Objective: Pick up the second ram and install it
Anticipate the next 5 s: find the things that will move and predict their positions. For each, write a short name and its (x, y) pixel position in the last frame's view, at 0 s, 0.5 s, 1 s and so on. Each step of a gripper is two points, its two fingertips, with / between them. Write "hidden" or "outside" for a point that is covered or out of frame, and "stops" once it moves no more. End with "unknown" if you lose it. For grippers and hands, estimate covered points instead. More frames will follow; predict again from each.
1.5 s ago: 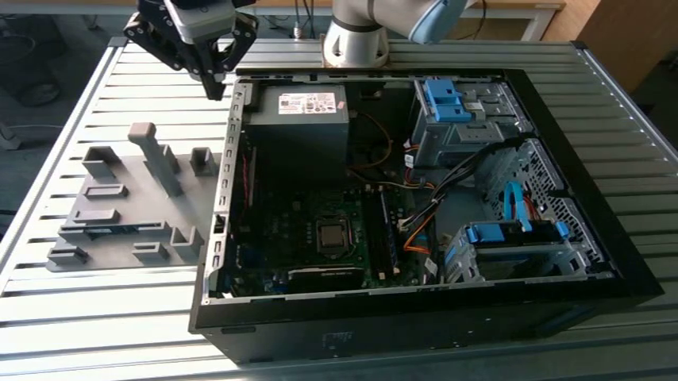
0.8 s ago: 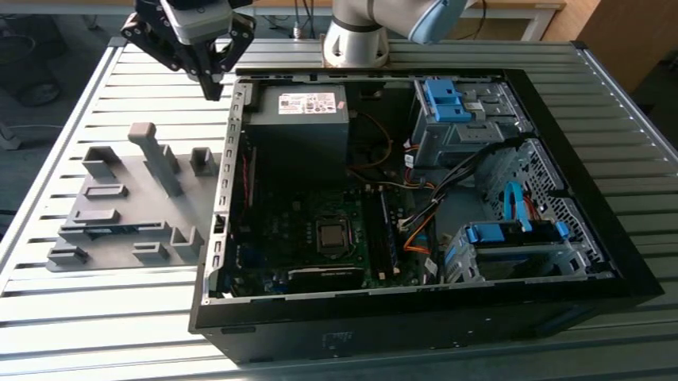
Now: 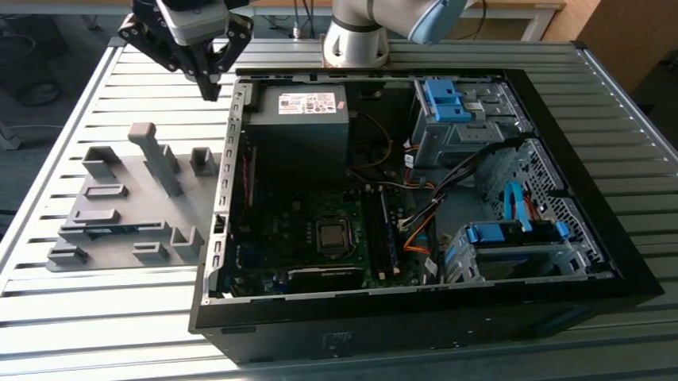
gripper: (214, 99)/(214, 99) (213, 99)/(212, 99) (211, 100)/(211, 100) (210, 100)/(209, 100) (208, 100)/(208, 100) (206, 100)/(206, 100) (204, 101)/(204, 101) (203, 101)/(202, 101) stops

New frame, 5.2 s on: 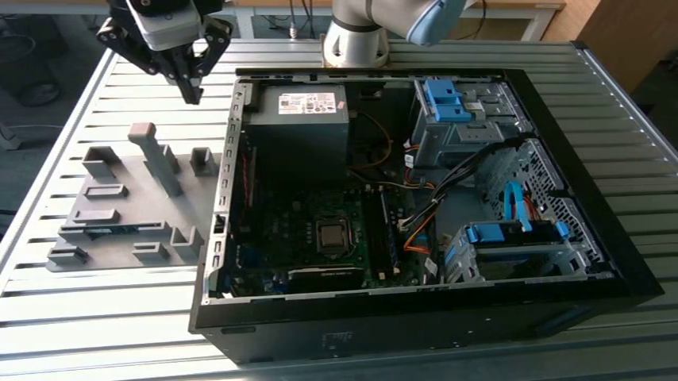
gripper: (197, 102)/(196, 102) (195, 102)/(195, 102) (193, 103)/(193, 103) (192, 103)/(191, 103) (190, 103)/(189, 103) (188, 103)/(188, 103) (186, 104)/(186, 104) (184, 104)/(184, 104) (181, 104)/(180, 104) stops

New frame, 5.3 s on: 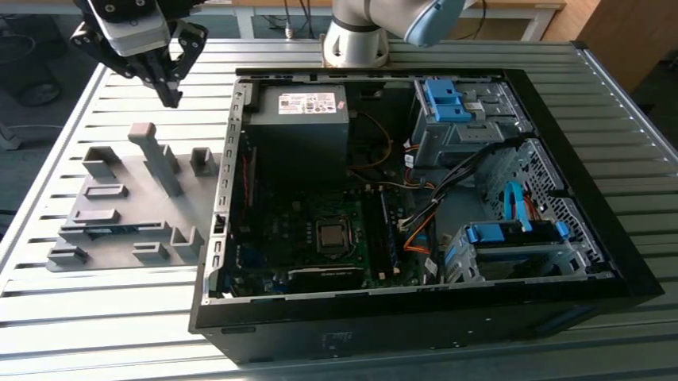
gripper: (176, 105)/(175, 105) (174, 106)/(173, 106) (172, 106)/(171, 106) (170, 106)/(170, 106) (168, 106)/(167, 106) (165, 107)/(164, 107) (162, 107)/(161, 107) (158, 108)/(157, 108) (157, 109)/(156, 109) (156, 110)/(155, 110) (152, 111)/(151, 111)

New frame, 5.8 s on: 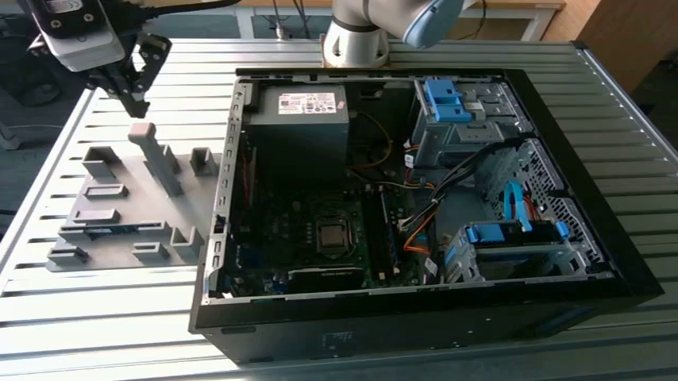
gripper: (143, 115)/(143, 115) (139, 119)/(139, 119) (134, 121)/(134, 121) (129, 121)/(129, 121) (126, 122)/(125, 122) (123, 122)/(122, 122) (119, 122)/(119, 122) (115, 122)/(115, 122) (111, 123)/(110, 123) (106, 125)/(105, 125) (100, 127)/(99, 127)

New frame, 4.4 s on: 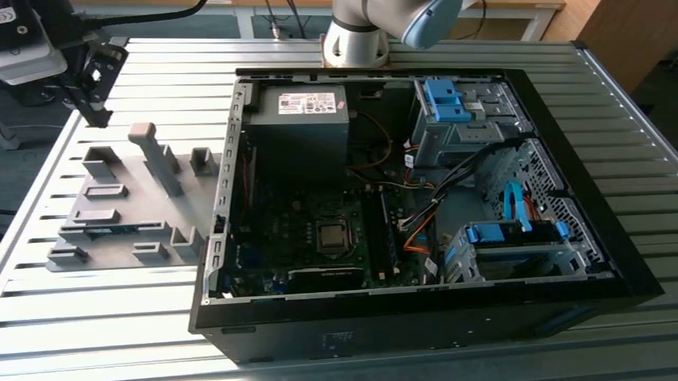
gripper: (107, 124)/(106, 124) (101, 126)/(100, 126) (97, 130)/(96, 130) (91, 133)/(91, 133) (84, 135)/(83, 135) (75, 138)/(75, 138) (68, 141)/(67, 141) (62, 143)/(61, 143) stops

